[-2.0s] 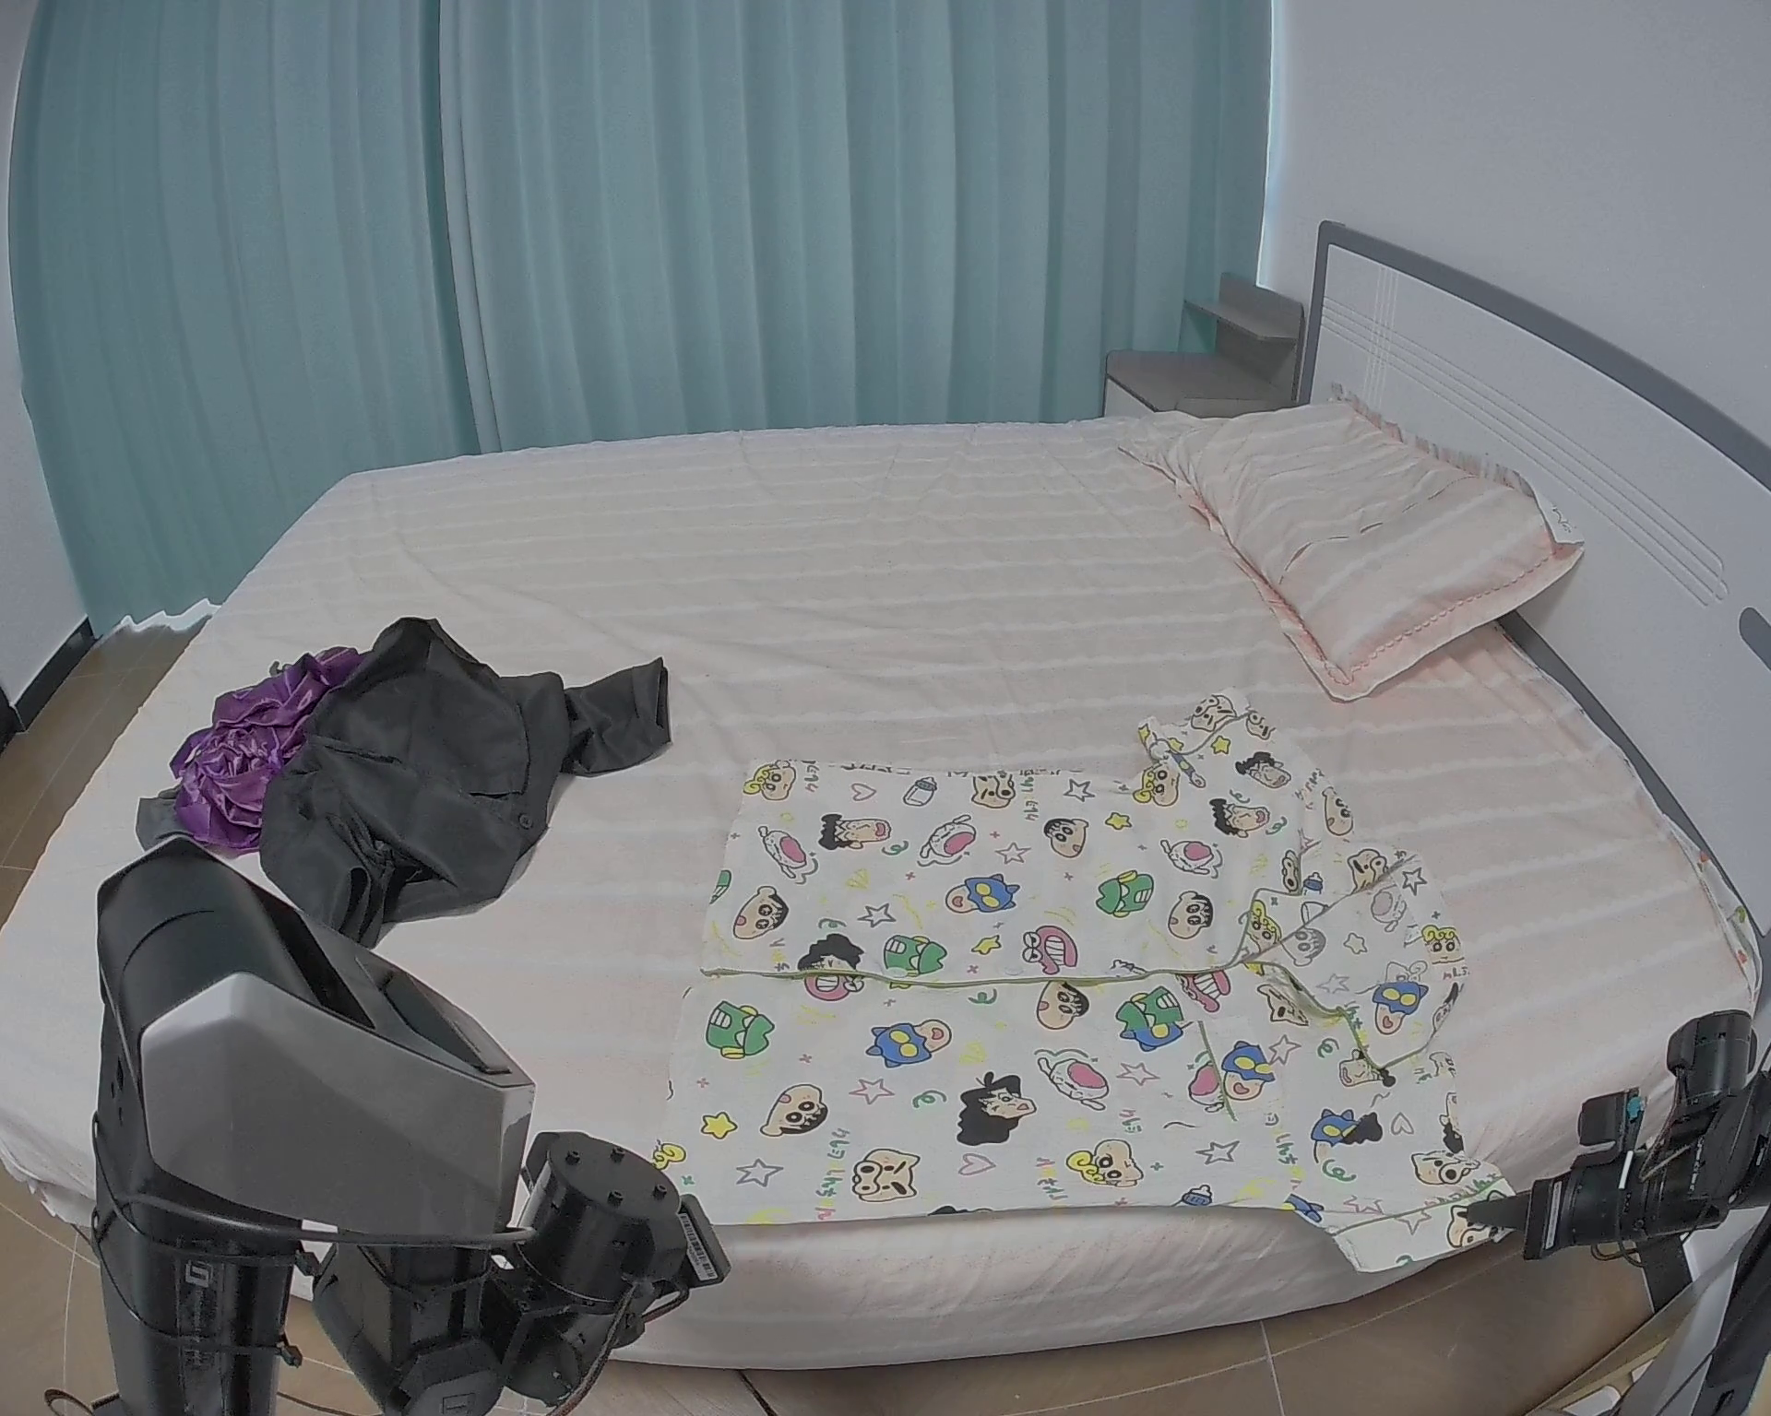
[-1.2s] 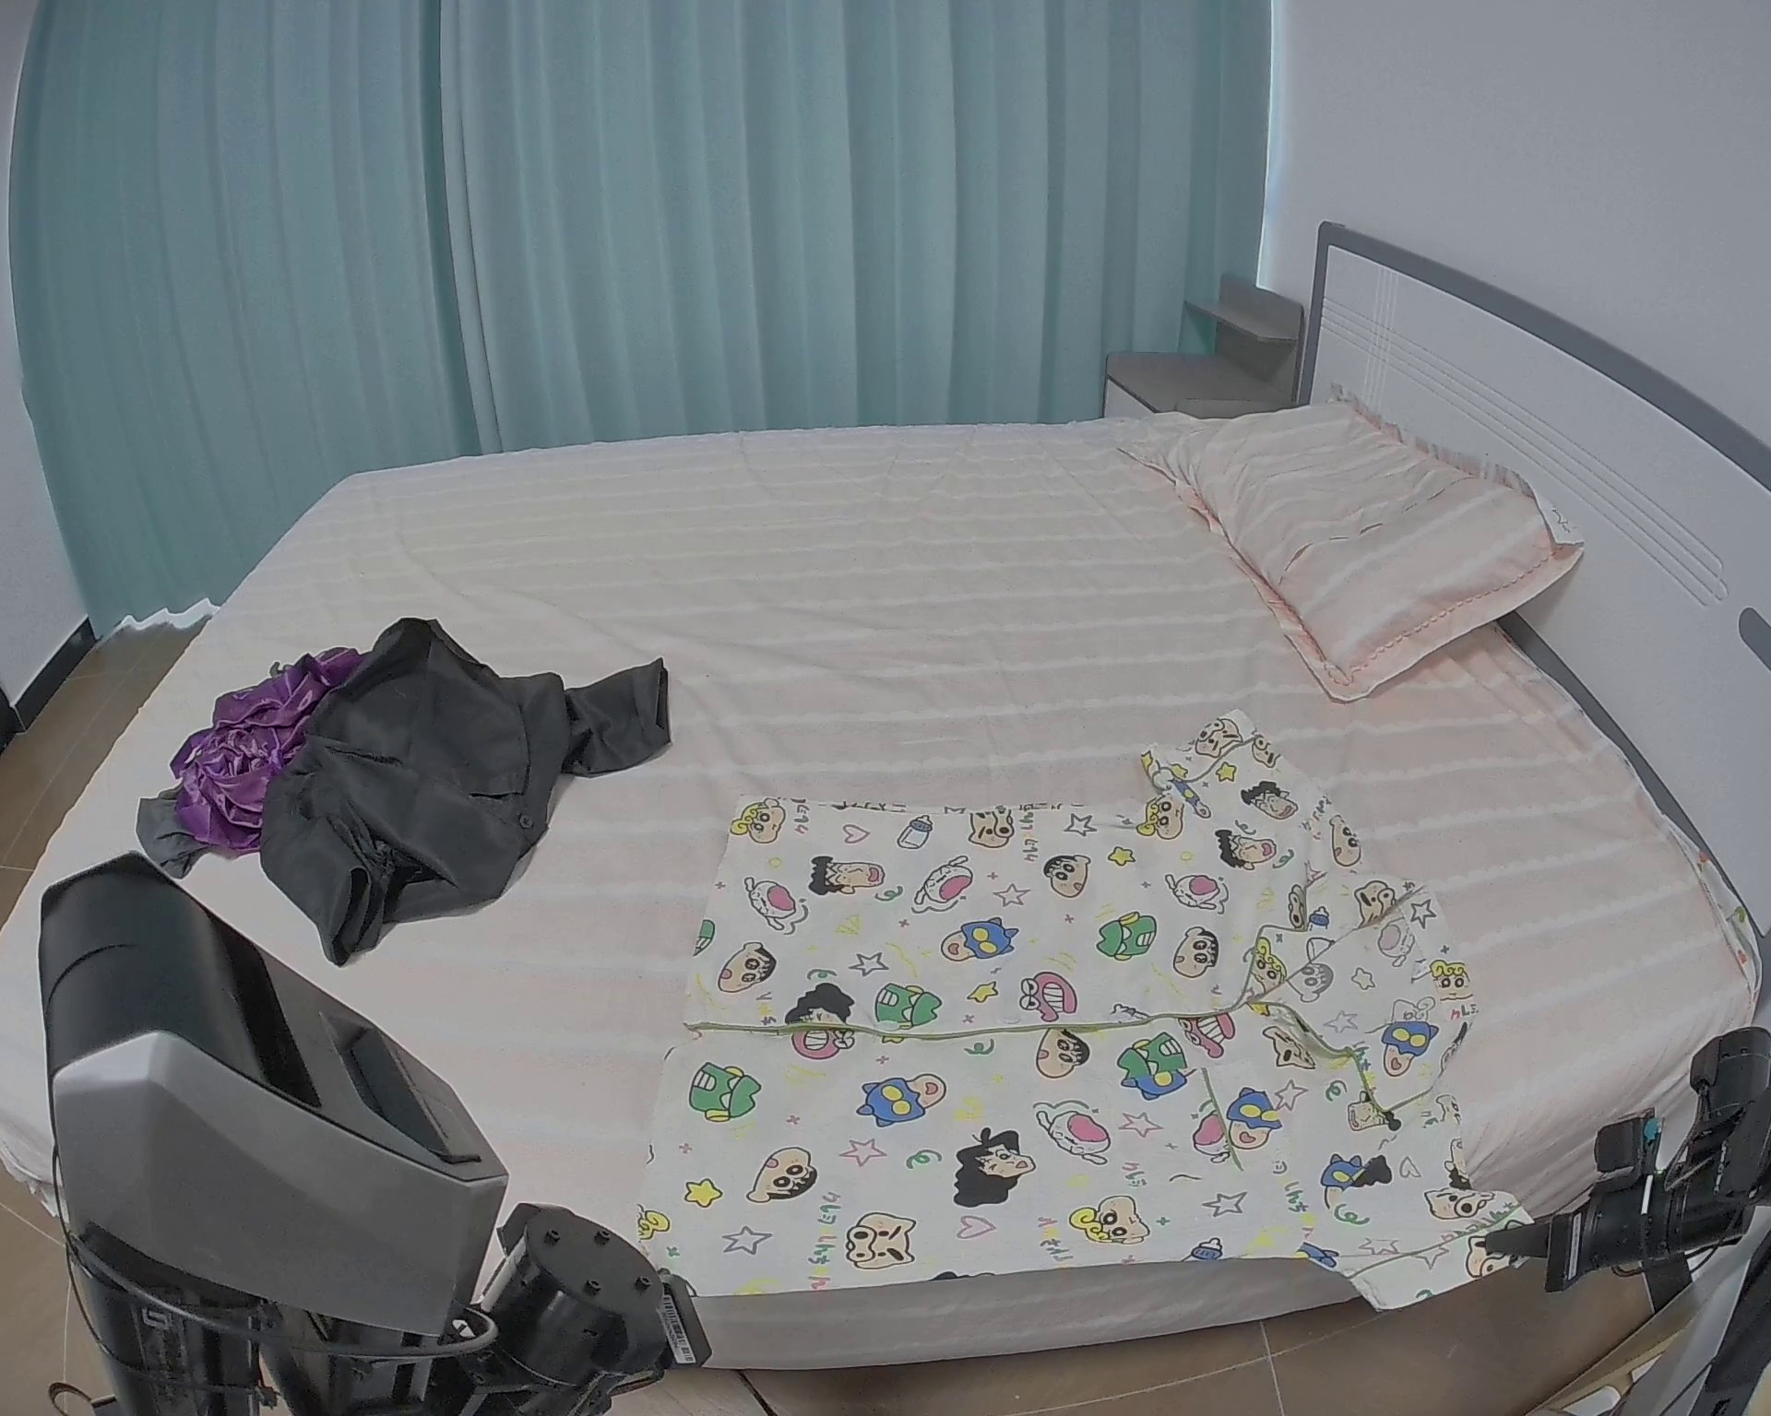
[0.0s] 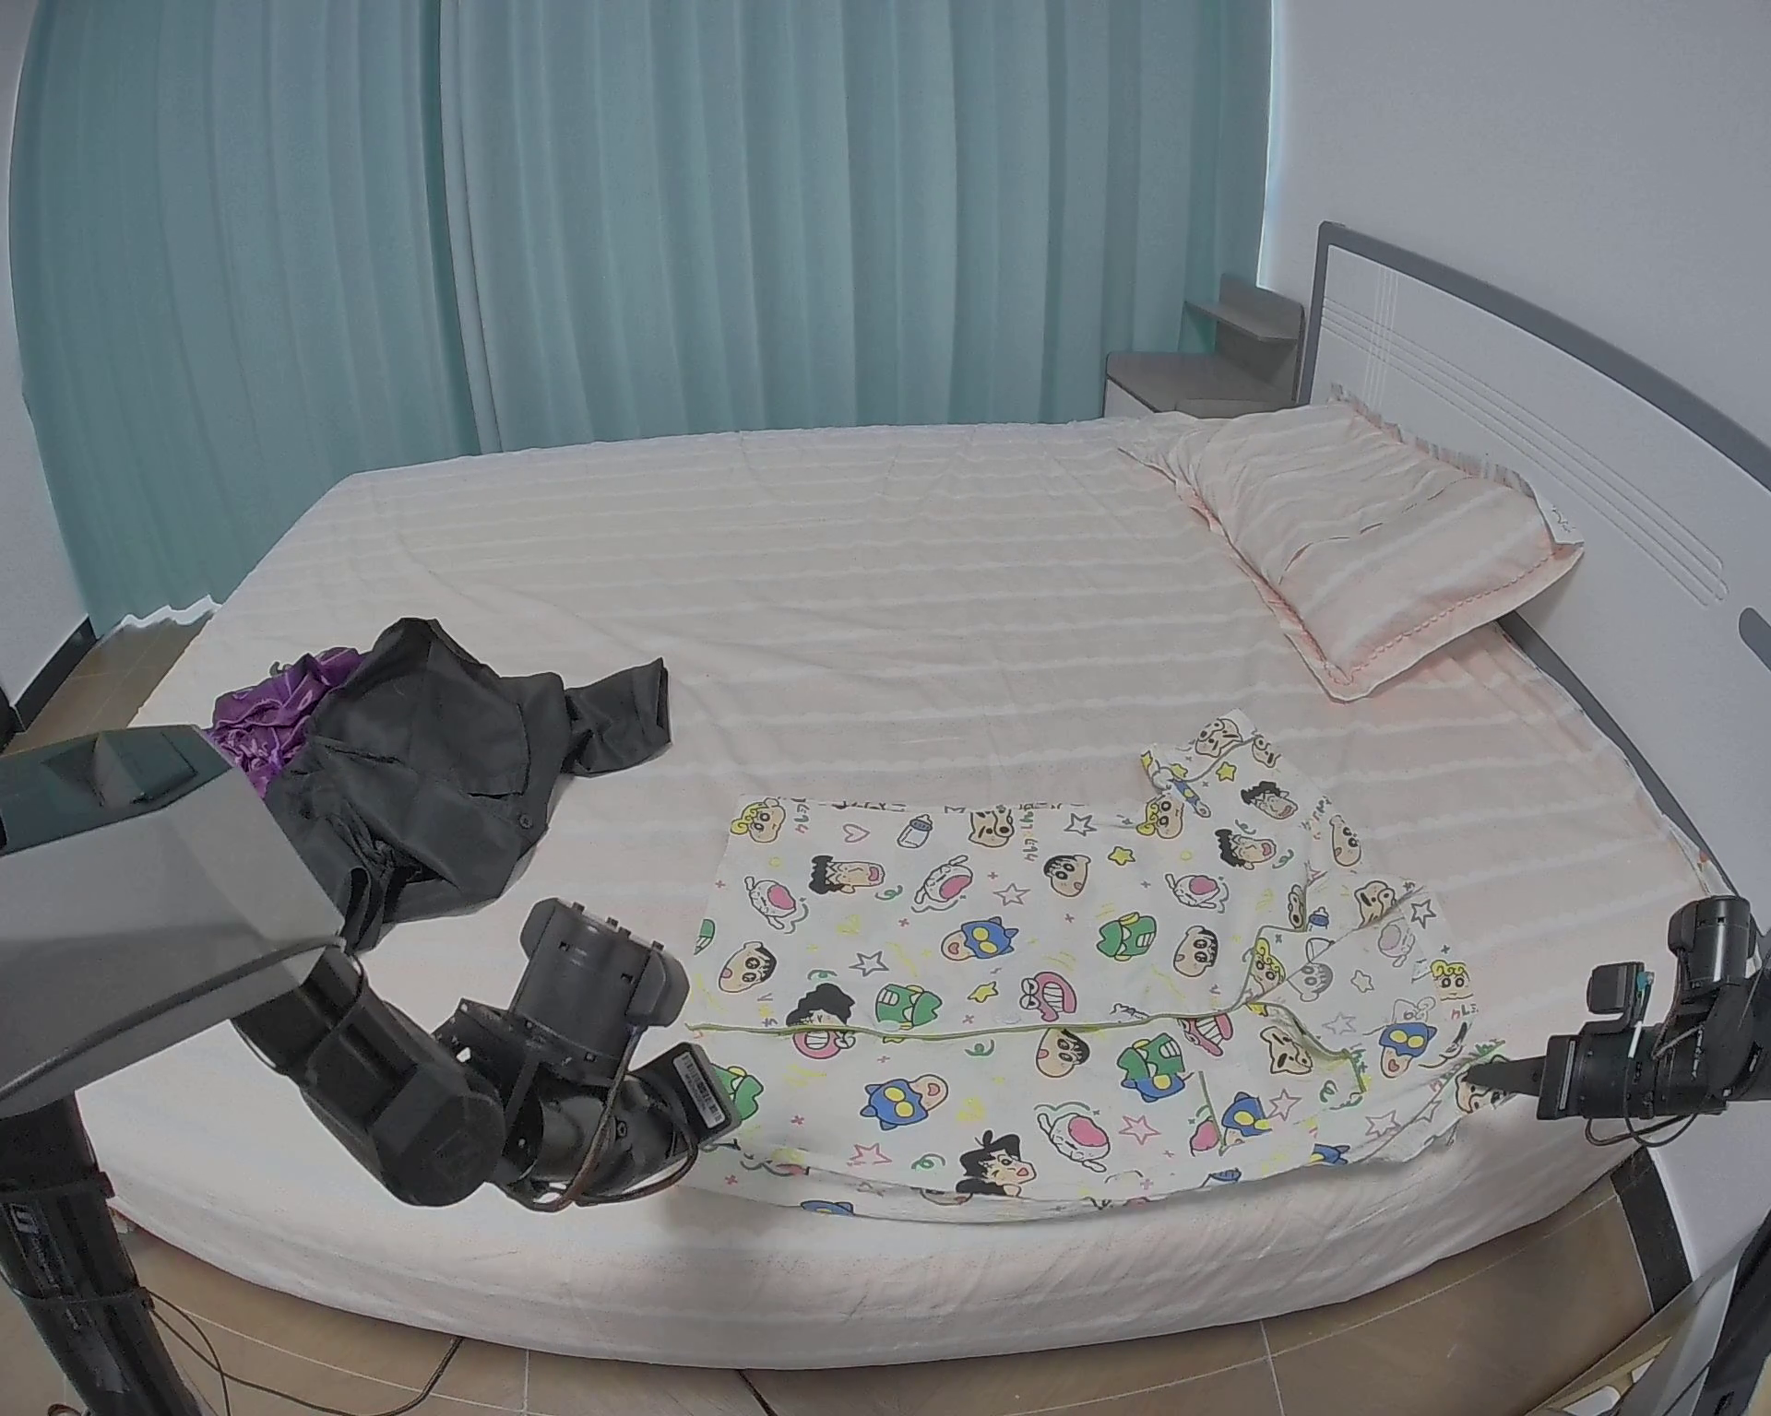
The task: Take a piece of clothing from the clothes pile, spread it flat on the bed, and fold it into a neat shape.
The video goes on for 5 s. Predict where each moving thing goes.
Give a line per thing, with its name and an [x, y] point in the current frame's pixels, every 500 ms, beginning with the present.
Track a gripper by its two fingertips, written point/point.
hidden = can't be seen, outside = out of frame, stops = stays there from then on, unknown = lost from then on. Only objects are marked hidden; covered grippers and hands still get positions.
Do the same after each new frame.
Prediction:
white cartoon-print pajama shirt: [1082, 990] [1079, 976] [1079, 965] [1078, 958] stops
robot's left gripper: [701, 1129]/[705, 1126] [707, 1092]/[711, 1089] [717, 1044]/[721, 1041] [721, 1016]/[725, 1013] [716, 1006]/[720, 1004] [709, 1004]/[713, 1001] [656, 1038]/[753, 959] [615, 1085]/[706, 989] [599, 1124]/[676, 1013] [594, 1143]/[670, 1033] [593, 1142]/[669, 1032]
robot's right gripper: [1472, 1075]/[1475, 1075] [1445, 1042]/[1448, 1042] [1433, 1016]/[1436, 1016] [1417, 981]/[1420, 982] [1413, 962]/[1416, 963] [1402, 945]/[1405, 946] [1381, 914]/[1442, 952] [1396, 874]/[1442, 967] [1349, 907]/[1401, 995] [1326, 930]/[1380, 1013] [1327, 918]/[1380, 1002]

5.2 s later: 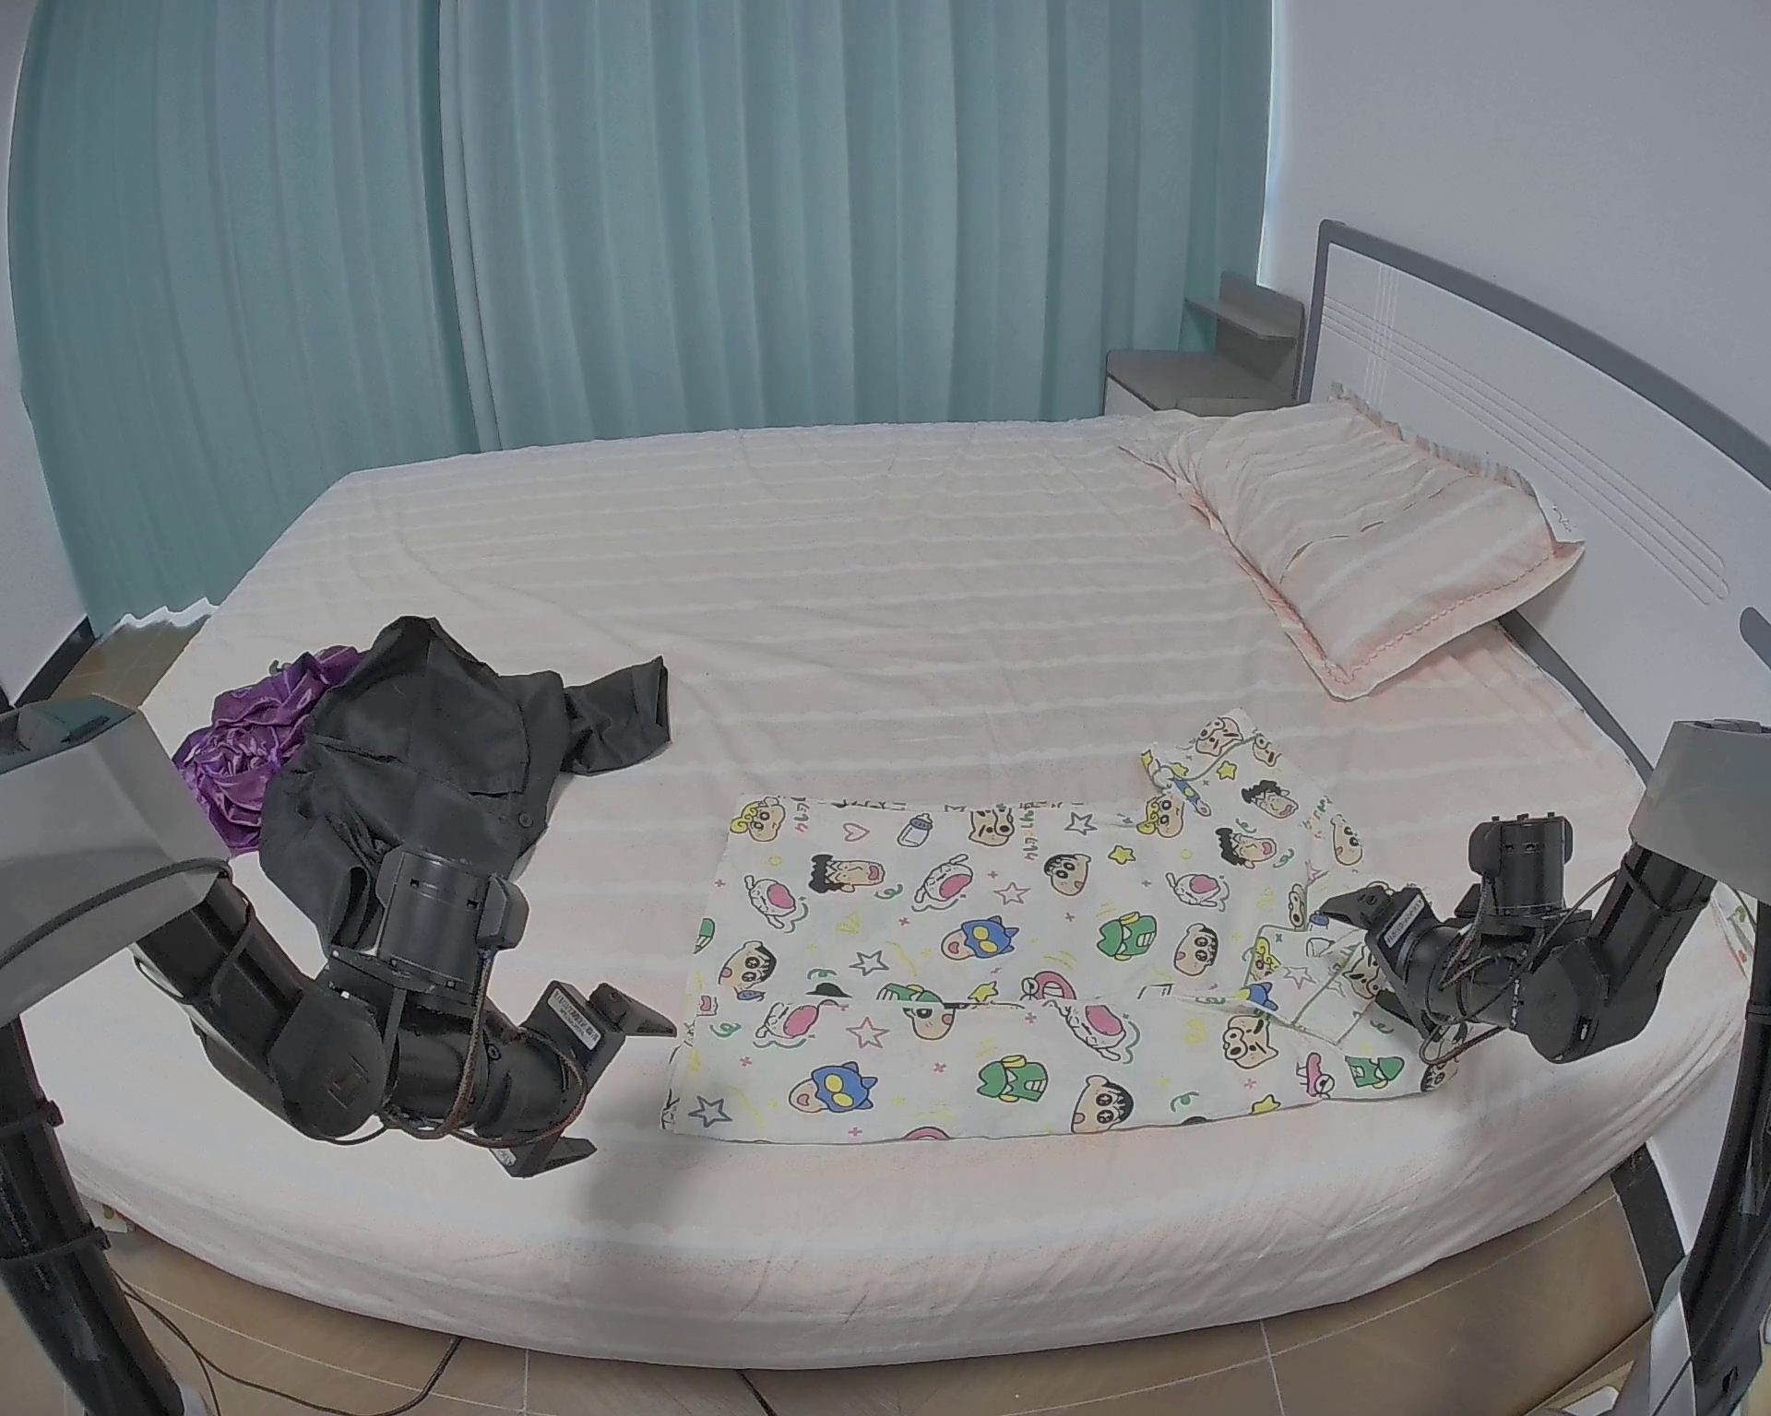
robot's right gripper: [1329, 911]/[1382, 996] [1320, 919]/[1374, 1002] [1315, 932]/[1368, 1013] [1339, 963]/[1352, 982] [1364, 969]/[1366, 972] [1377, 998]/[1379, 1001] [1389, 1026]/[1392, 1028] [1375, 1044]/[1402, 1068] [1354, 981]/[1428, 1050] [1366, 981]/[1426, 1065] [1367, 952]/[1419, 1041]

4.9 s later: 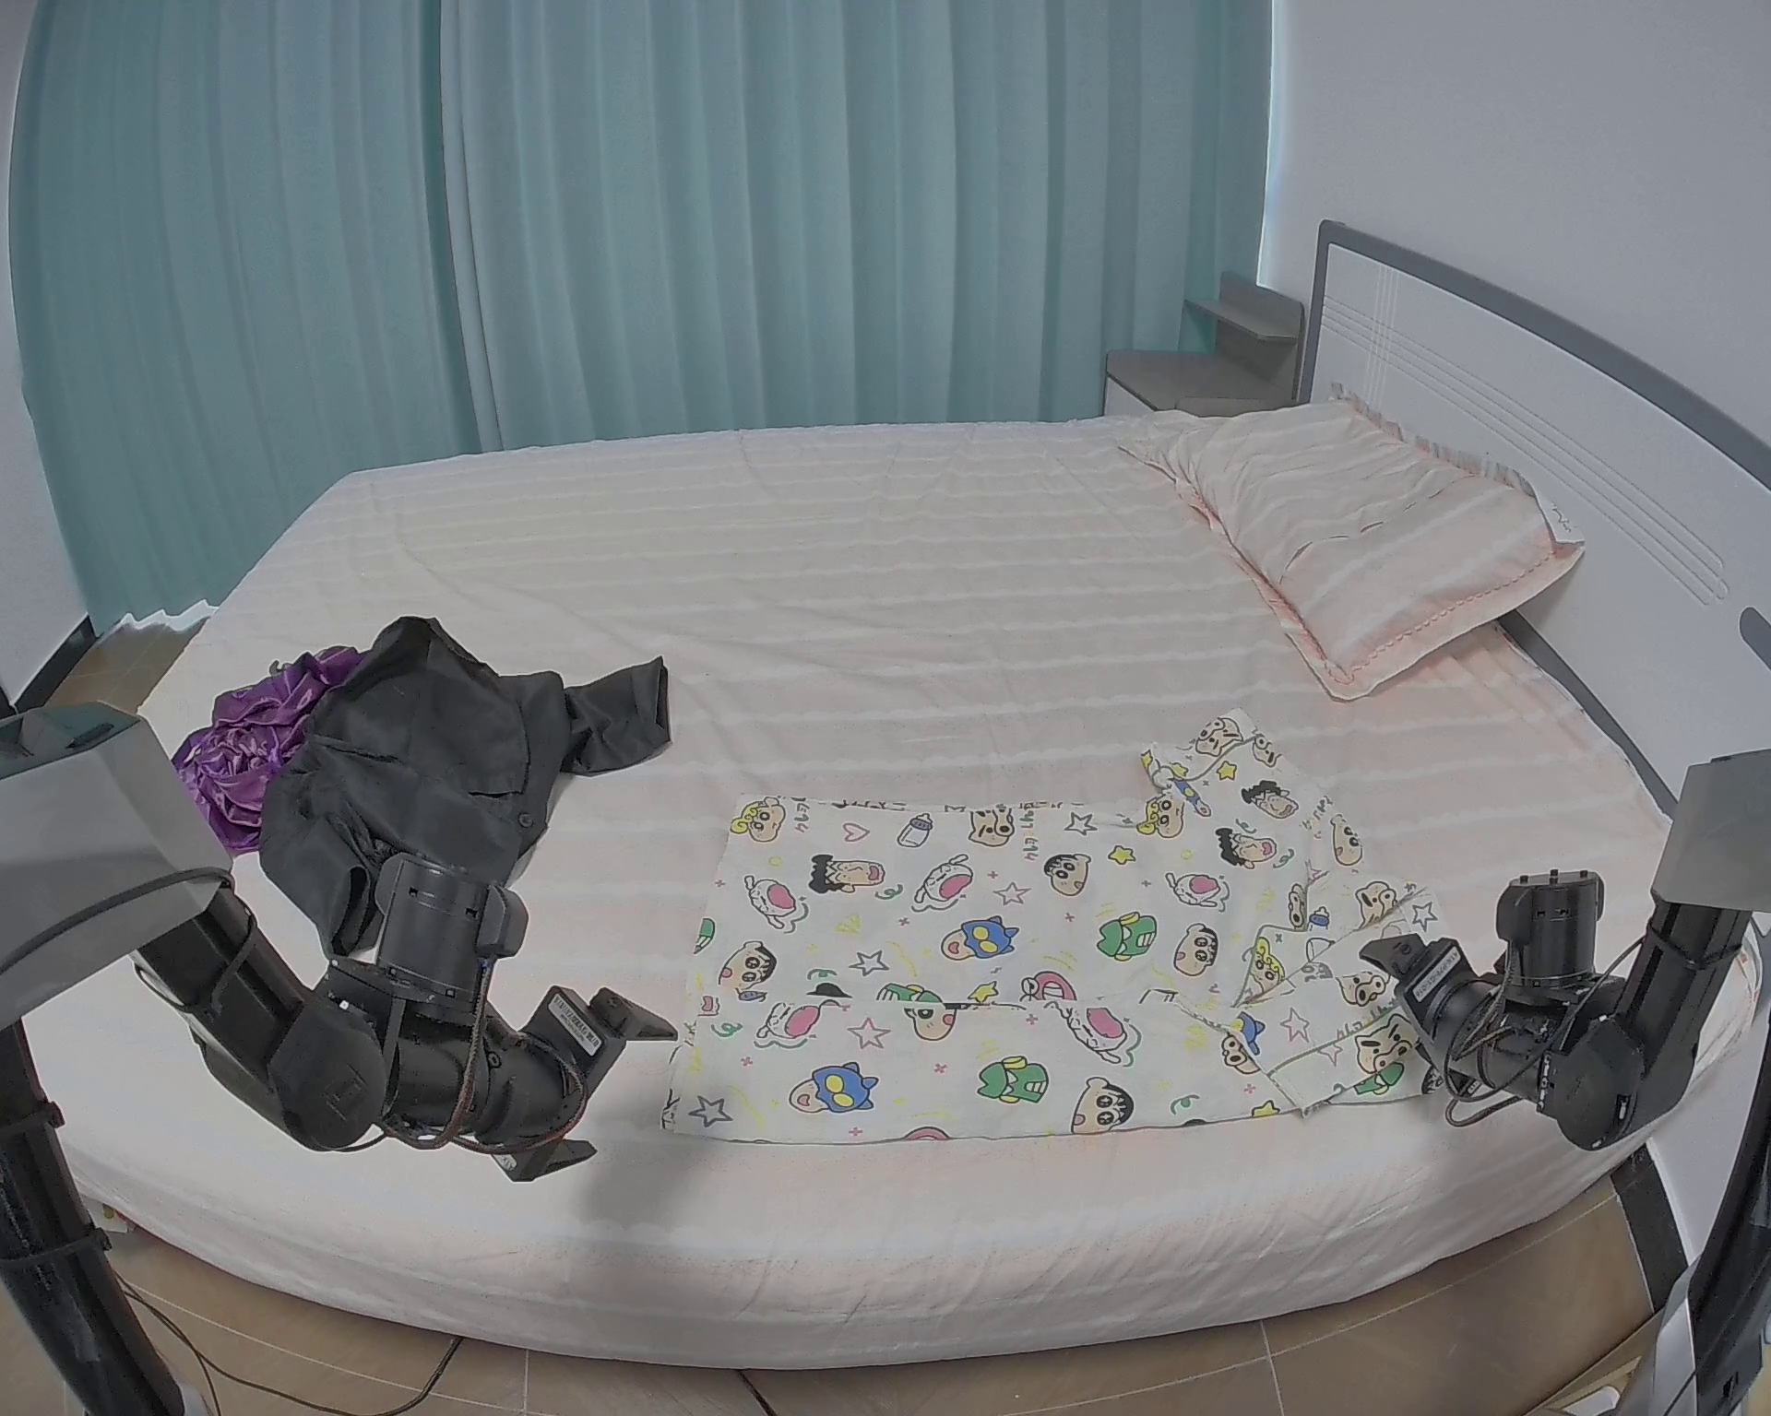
robot's right gripper: [1368, 953]/[1422, 1042] [1376, 950]/[1422, 1038] [1412, 1023]/[1414, 1027] [1421, 1064]/[1424, 1068] [1395, 1061]/[1439, 1120] [1330, 1000]/[1400, 1070] [1165, 969]/[1254, 1028] [1112, 988]/[1204, 1043] [1107, 957]/[1199, 1014] [1107, 936]/[1199, 993] [1115, 940]/[1213, 997]

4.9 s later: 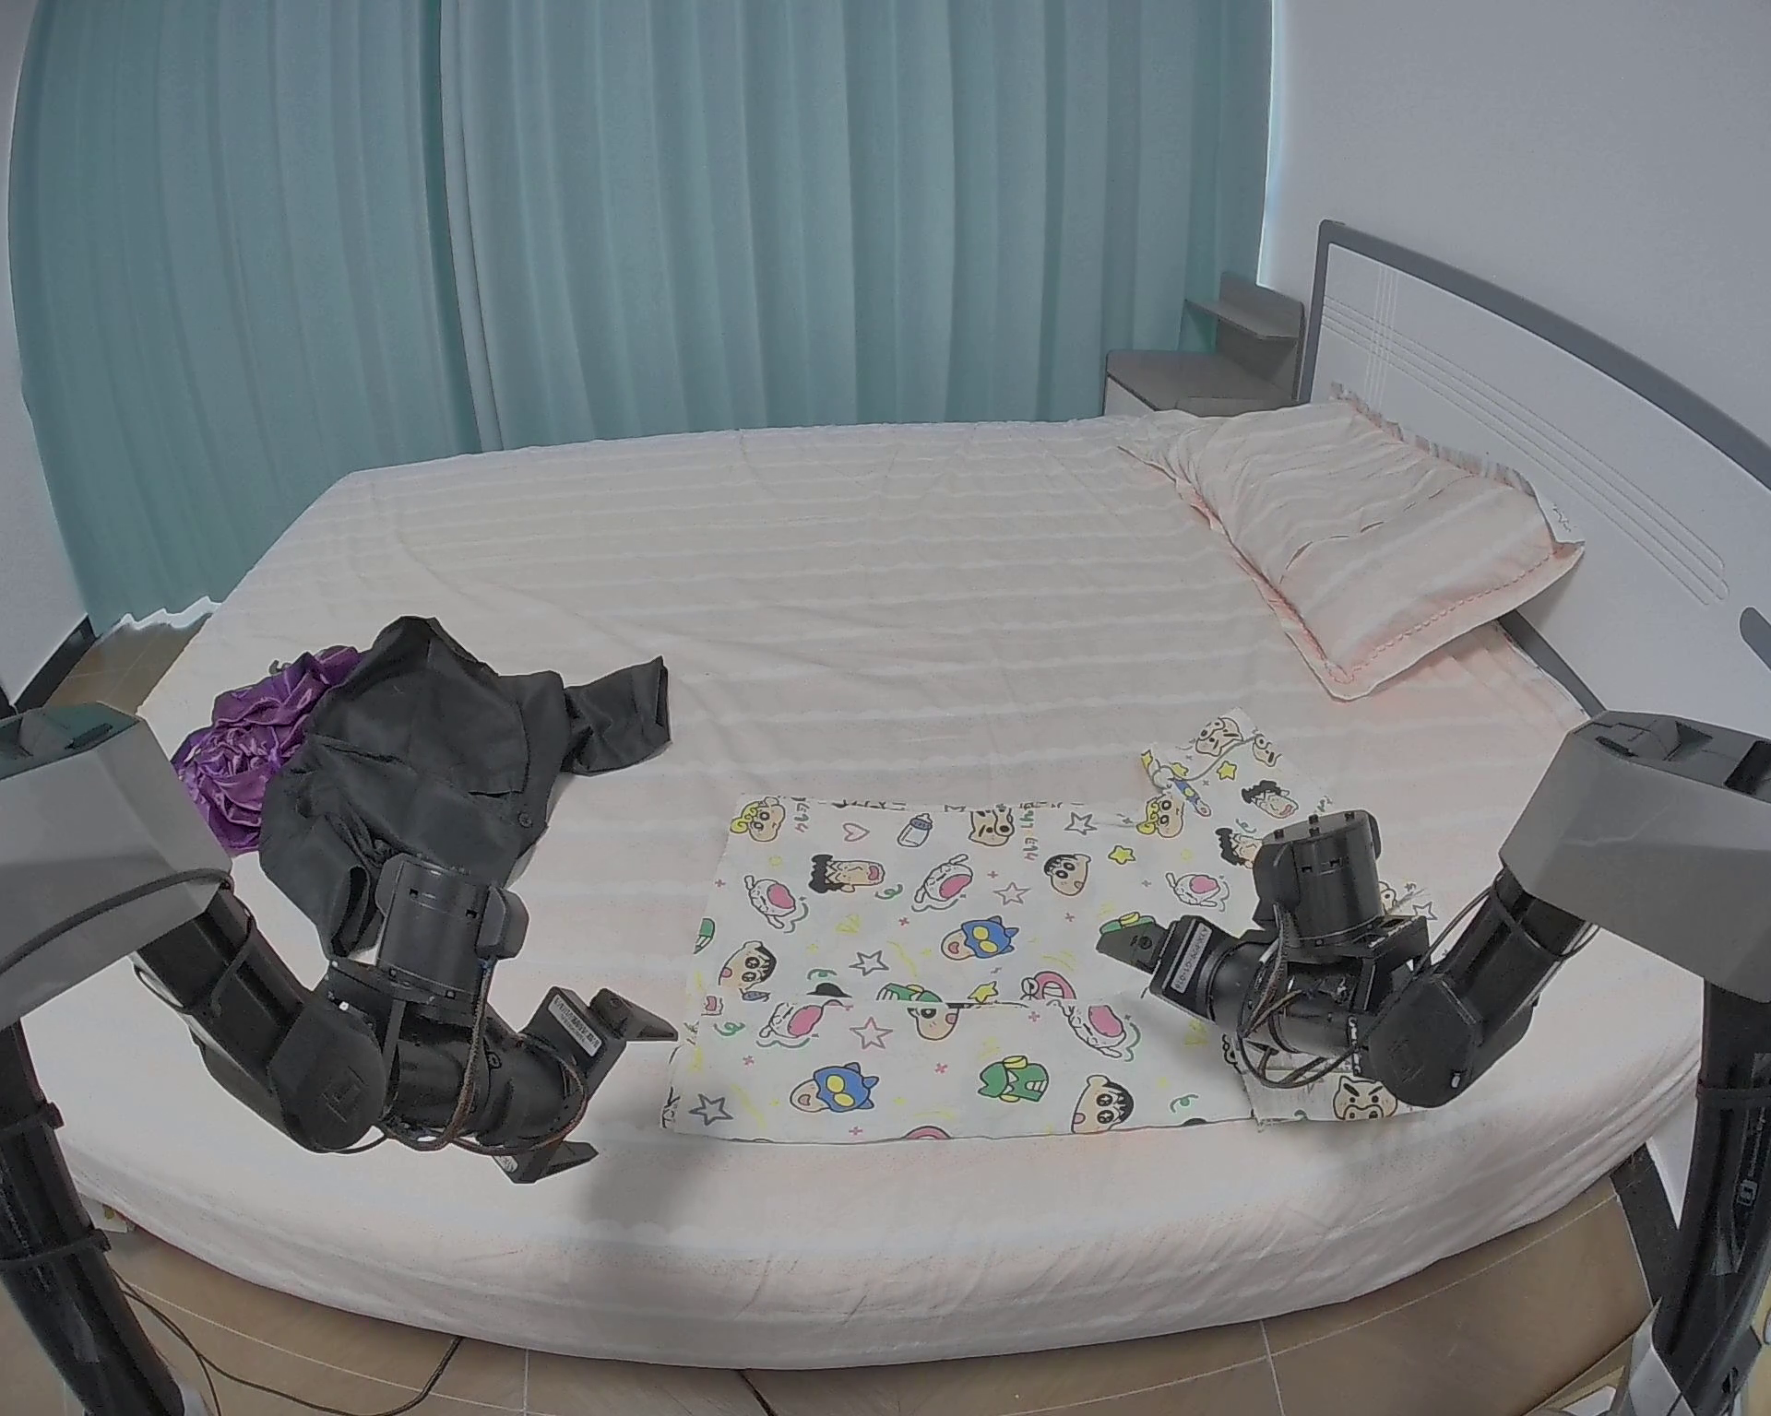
white cartoon-print pajama shirt: [1079, 954] [1083, 1002] [1088, 1062] [1079, 1073] [1046, 1084] [1046, 1047] [1046, 1029] stops
robot's left gripper: [595, 1146]/[671, 1036] [601, 1135]/[672, 1022] [607, 1147]/[682, 1036] [620, 1168]/[701, 1060] [626, 1180]/[712, 1075] [627, 1182]/[714, 1078] [623, 1184]/[714, 1087] [608, 1179]/[706, 1091] [591, 1140]/[705, 1100] [619, 1099]/[728, 1068] [635, 1099]/[743, 1073]
robot's right gripper: [1107, 943]/[1205, 1000] [1209, 940]/[1303, 998] [1334, 1002]/[1418, 1032] [1385, 1033]/[1464, 1061] [1384, 1051]/[1463, 1076] [1371, 1107]/[1446, 1103] [1360, 1100]/[1424, 1088] [1350, 1108]/[1403, 1096] [1343, 1122]/[1396, 1107] stops

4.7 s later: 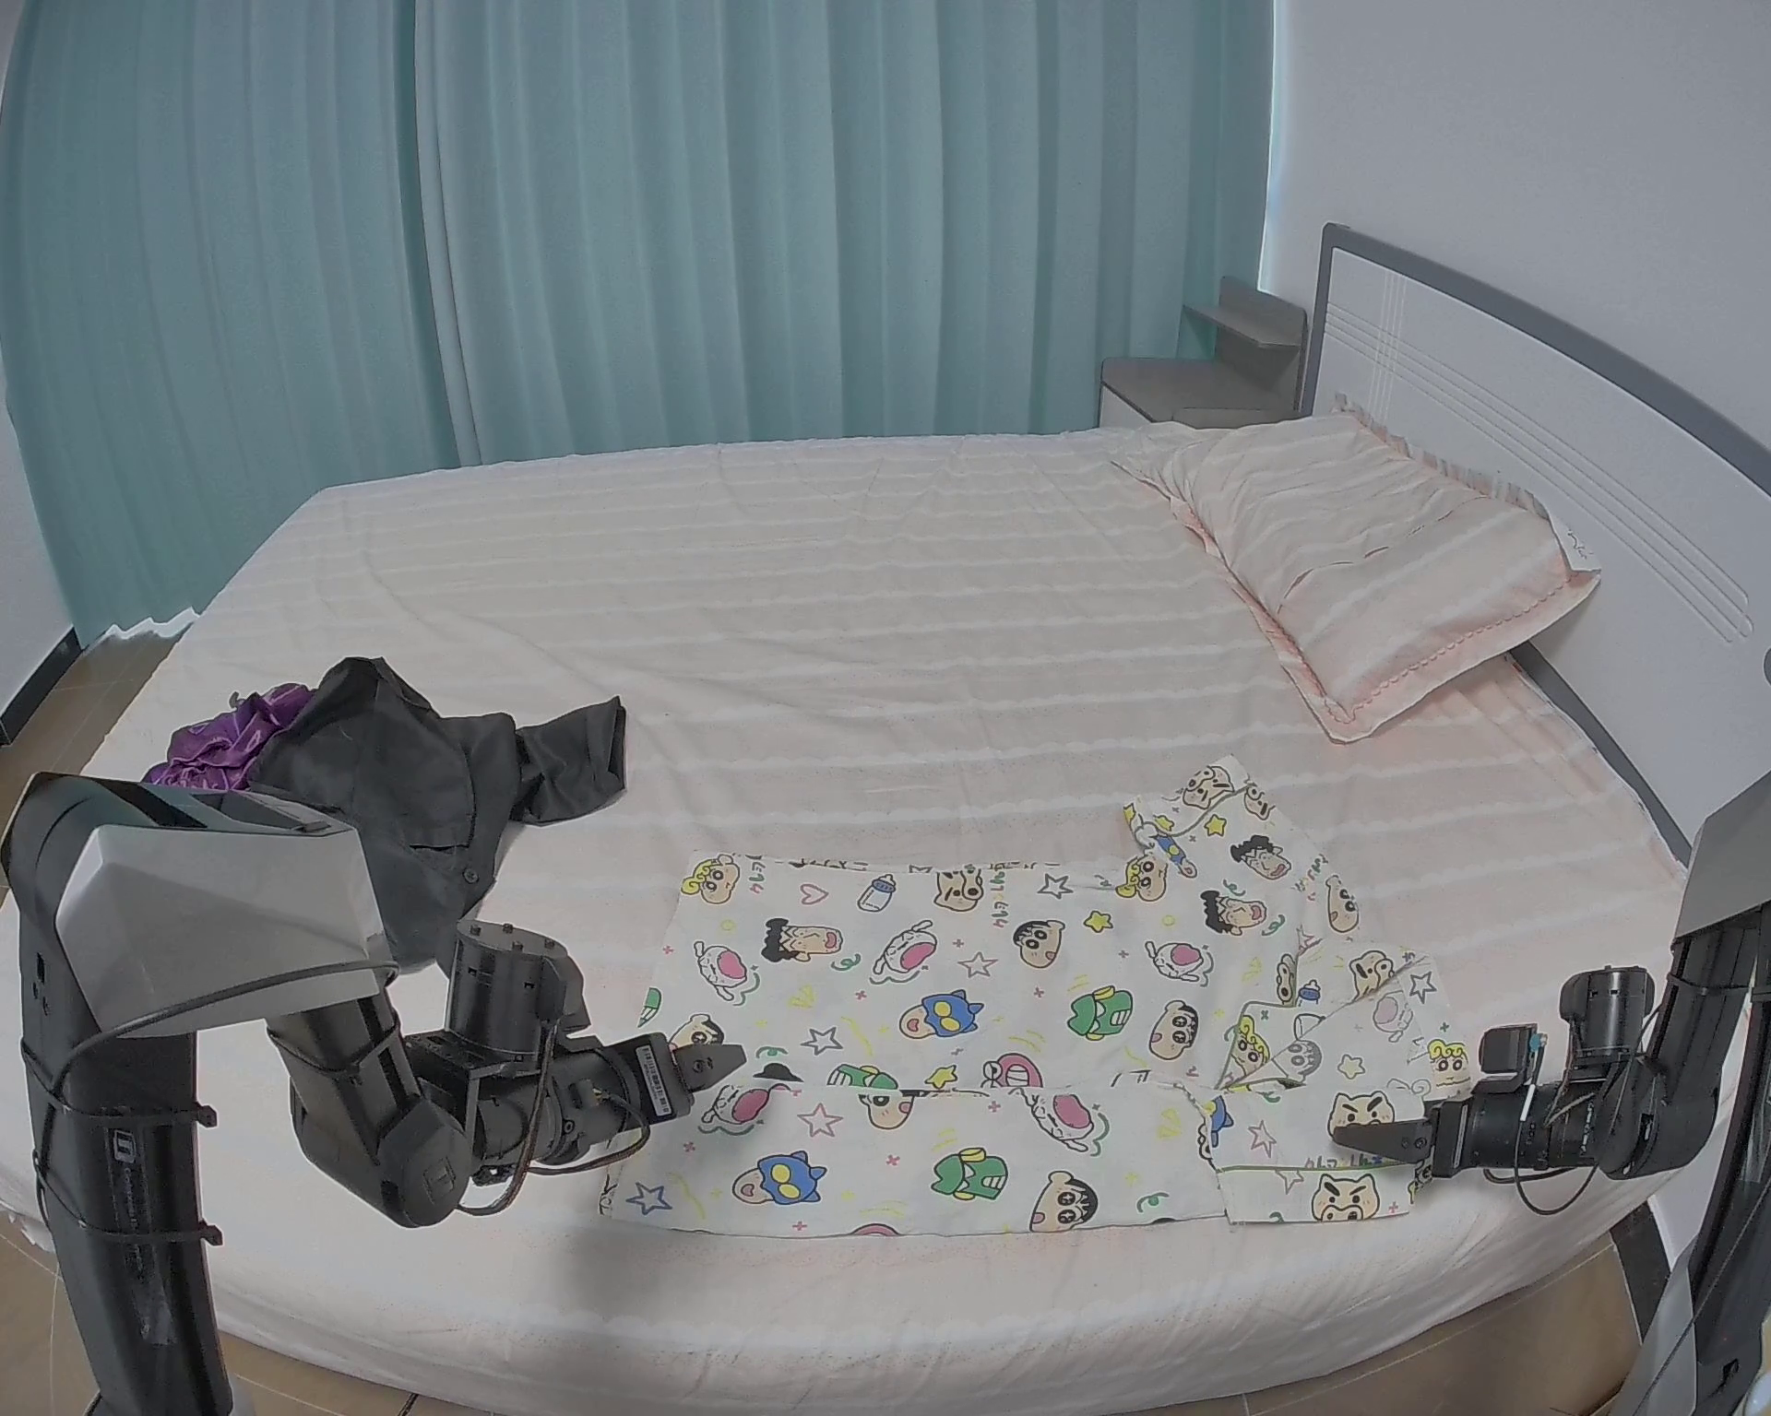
robot's left gripper: [629, 1085]/[737, 1055] [640, 1095]/[747, 1069] [658, 1089]/[735, 1073] [678, 1084]/[683, 1083] [664, 1083]/[669, 1082] [660, 1082]/[665, 1080] [626, 1089]/[699, 1070] [576, 1079]/[678, 1038] [548, 1116]/[630, 1041] [549, 1127]/[627, 1046] [551, 1131]/[624, 1044]
robot's right gripper: [1338, 1132]/[1392, 1114] [1339, 1132]/[1393, 1113] [1341, 1131]/[1393, 1114] [1376, 1095]/[1379, 1094] [1379, 1049]/[1382, 1047] [1368, 1022]/[1371, 1021] [1341, 1027]/[1385, 1011] [1387, 976]/[1447, 967] [1317, 979]/[1377, 1000] [1284, 1015]/[1350, 1044] [1278, 957]/[1335, 1008]

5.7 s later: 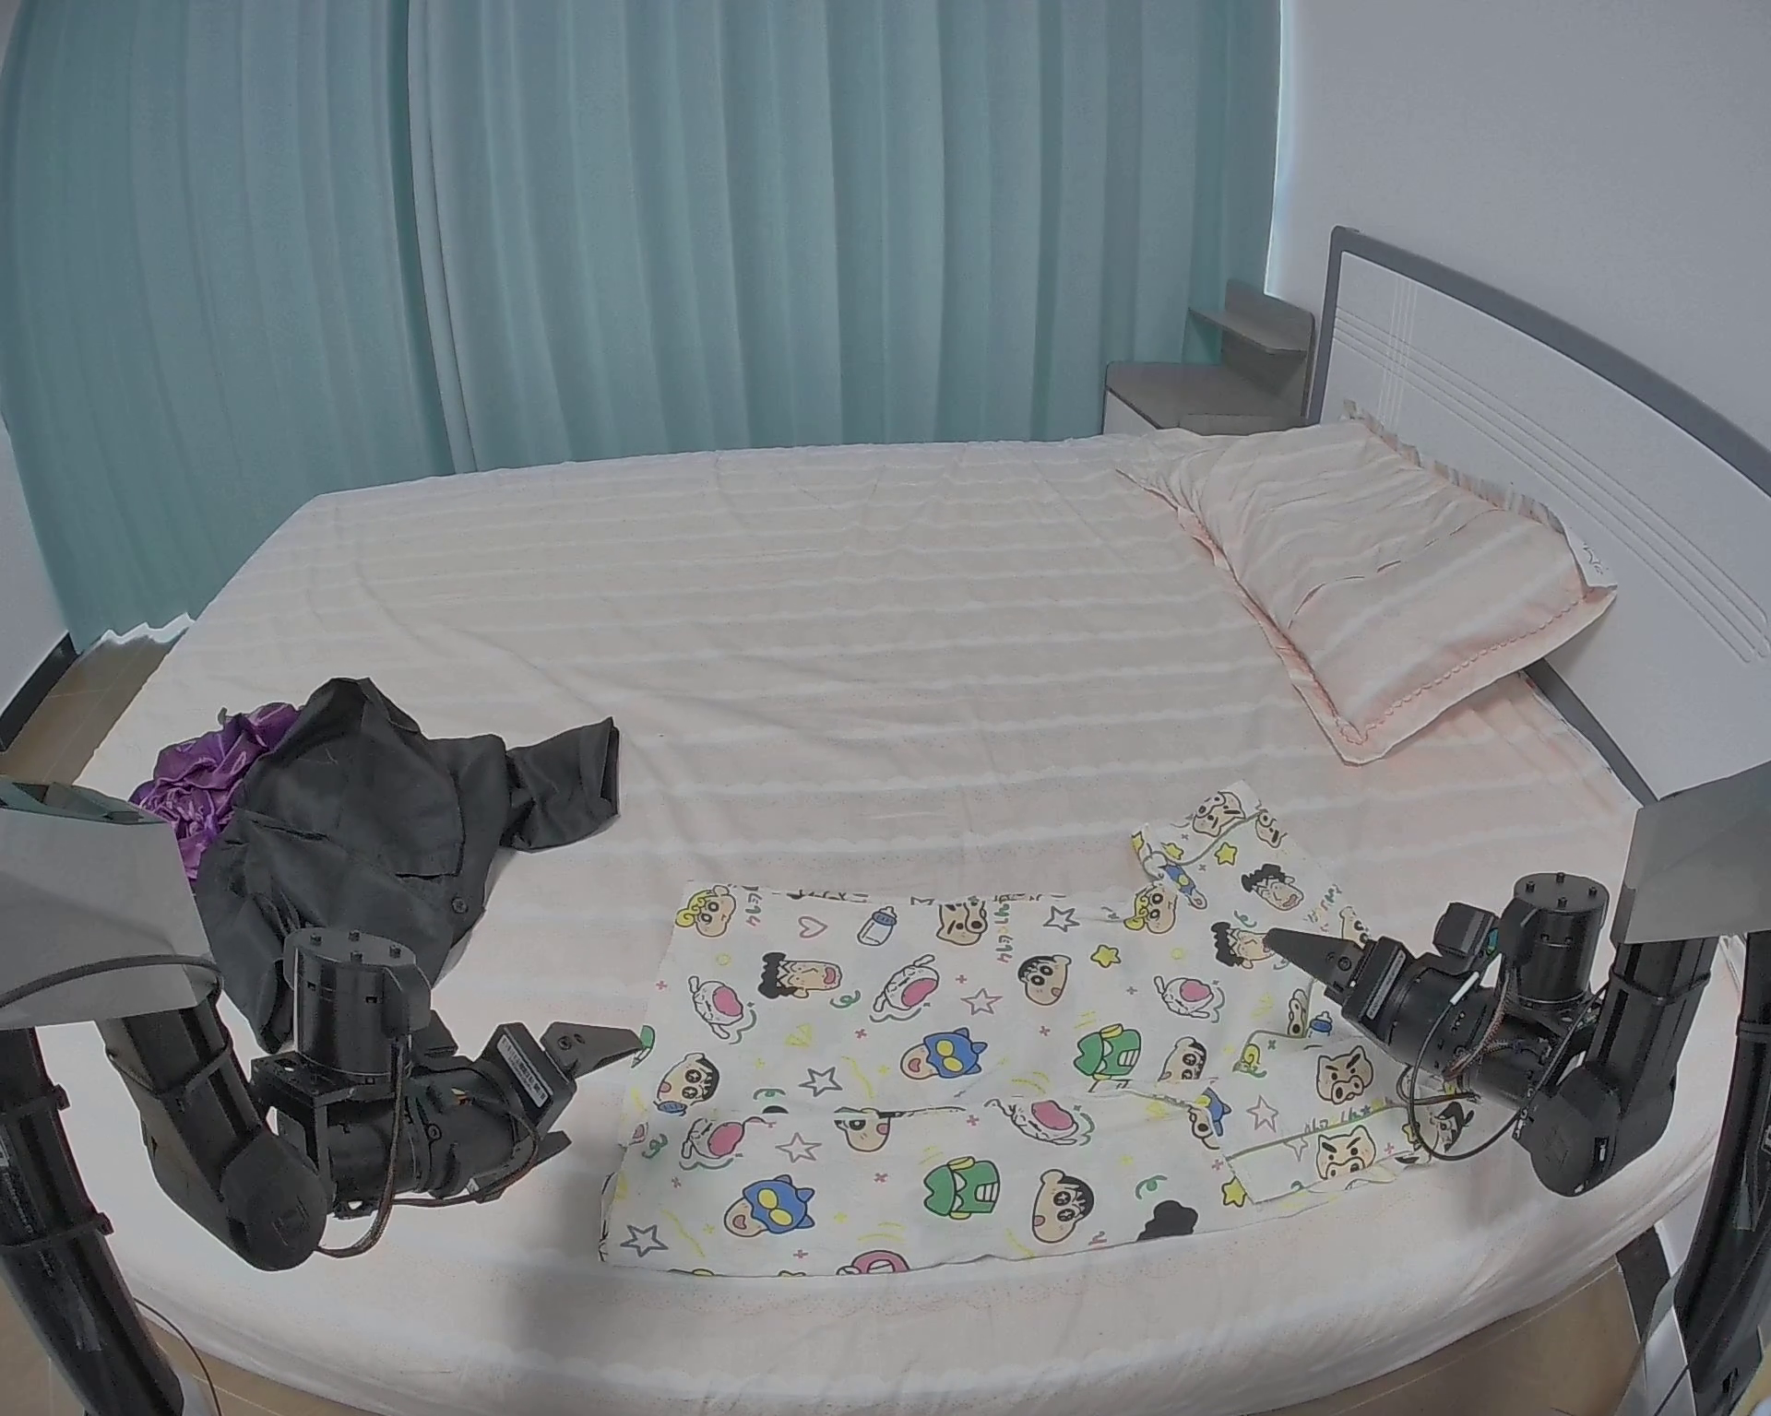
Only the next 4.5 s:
white cartoon-print pajama shirt: [1040, 1056] [976, 1054] [953, 1058] [940, 1064] [933, 1068] stops
robot's left gripper: [564, 1133]/[633, 1043] [573, 1136]/[645, 1047] [516, 1035]/[597, 956] [524, 903]/[607, 833] [551, 926]/[633, 866] [594, 934]/[671, 876] [622, 892]/[625, 889] [585, 875]/[588, 872] stops
robot's right gripper: [1272, 938]/[1331, 988] [1272, 936]/[1330, 986] [1265, 937]/[1326, 986] [1249, 938]/[1317, 986] [1231, 952]/[1303, 998] [1225, 955]/[1297, 1001] [1211, 858]/[1288, 902] [1197, 824]/[1277, 859] [1148, 829]/[1230, 859] [1154, 857]/[1163, 860]

